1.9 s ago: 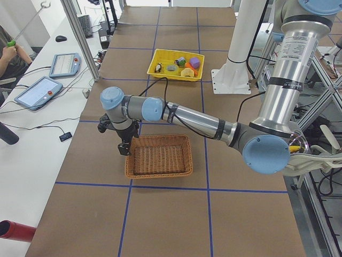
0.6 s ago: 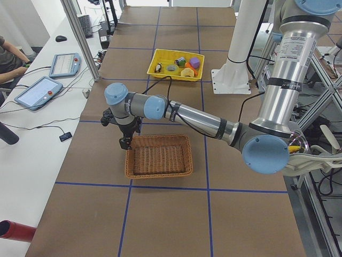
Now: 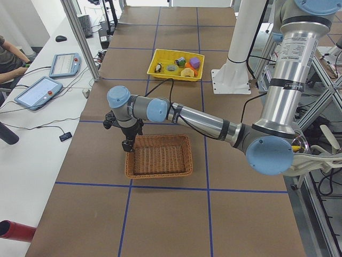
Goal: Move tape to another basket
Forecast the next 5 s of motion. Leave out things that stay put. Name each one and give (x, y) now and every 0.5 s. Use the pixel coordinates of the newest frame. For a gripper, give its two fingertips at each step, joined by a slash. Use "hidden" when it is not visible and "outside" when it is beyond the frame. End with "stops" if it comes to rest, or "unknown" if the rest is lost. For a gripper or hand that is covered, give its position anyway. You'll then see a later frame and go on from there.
robot's left gripper: (133, 151)/(140, 136) (135, 154)/(143, 138) (137, 156)/(144, 141) stops
robot's right gripper: (167, 5)/(165, 1) (169, 7)/(167, 4) (169, 9)/(167, 8) (166, 18)/(164, 16) (165, 36)/(164, 32) (170, 53)/(169, 48) (172, 62)/(171, 57) (172, 66)/(172, 61) (171, 68)/(171, 64) (169, 69)/(169, 65) (169, 69)/(169, 66)

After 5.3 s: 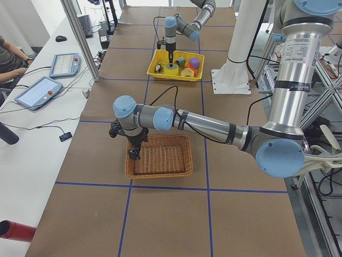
yellow tape roll: (171, 69) (169, 61) (170, 56) (174, 54) (179, 53) (179, 51) (179, 48) (179, 46) (181, 46) stops
robot's left gripper: (138, 158)/(146, 142) (139, 153)/(146, 137) (139, 137)/(145, 121) (143, 116)/(145, 100) (149, 90)/(152, 75) (154, 75)/(155, 60) (162, 62)/(159, 47) (169, 56)/(164, 42) (175, 52)/(171, 38) (177, 50)/(174, 37) (180, 49)/(176, 38)
robot's right gripper: (169, 68)/(169, 66) (167, 60)/(167, 59) (167, 57)/(168, 57) (173, 54)/(173, 55) (178, 56)/(179, 58) (179, 56)/(180, 58) (178, 53)/(179, 55) (178, 52)/(179, 55) (181, 52)/(182, 55) stops

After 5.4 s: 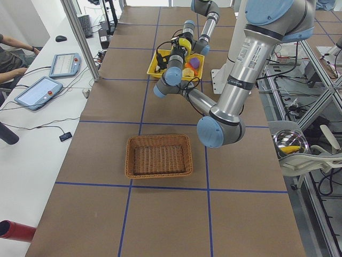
yellow tape roll: (183, 47) (183, 48) (174, 54) (165, 62) (156, 72) (148, 102) (142, 128) (147, 138) (151, 148) (156, 152) (162, 154)
robot's left gripper: (180, 48)/(177, 38) (179, 45)/(179, 41) (180, 45)/(179, 42) (175, 48)/(174, 44) (160, 68)/(160, 65) (150, 100)/(150, 96) (142, 120)/(143, 116) (140, 134)/(141, 130) (148, 146)/(148, 142) (157, 143)/(156, 139) (162, 147)/(161, 144)
robot's right gripper: (182, 53)/(183, 56) (182, 54)/(183, 57) (180, 48)/(185, 59) (176, 44)/(179, 56) (167, 43)/(168, 52) (157, 39)/(156, 44) (153, 34)/(151, 34) (153, 28)/(150, 25) (154, 25)/(151, 22) (155, 26)/(152, 23) (156, 27)/(153, 24)

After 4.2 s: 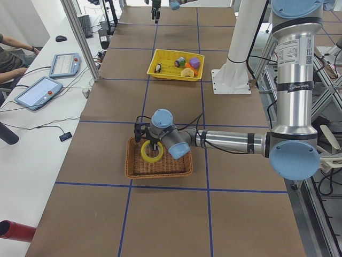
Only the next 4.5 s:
yellow tape roll: (152, 151) (158, 153) (163, 154) stops
robot's left gripper: (151, 145)/(151, 141) (159, 144)/(158, 140) (162, 149)/(162, 145) (161, 153)/(161, 142) (157, 148)/(157, 133) (150, 151)/(155, 136) (145, 165)/(153, 149) (147, 170)/(153, 153) stops
robot's right gripper: (155, 25)/(152, 22) (156, 26)/(153, 23) (156, 27)/(154, 24) (157, 27)/(154, 24) (156, 25)/(153, 22) (157, 15)/(155, 12) (165, 10)/(162, 6) (167, 11)/(164, 7) stops

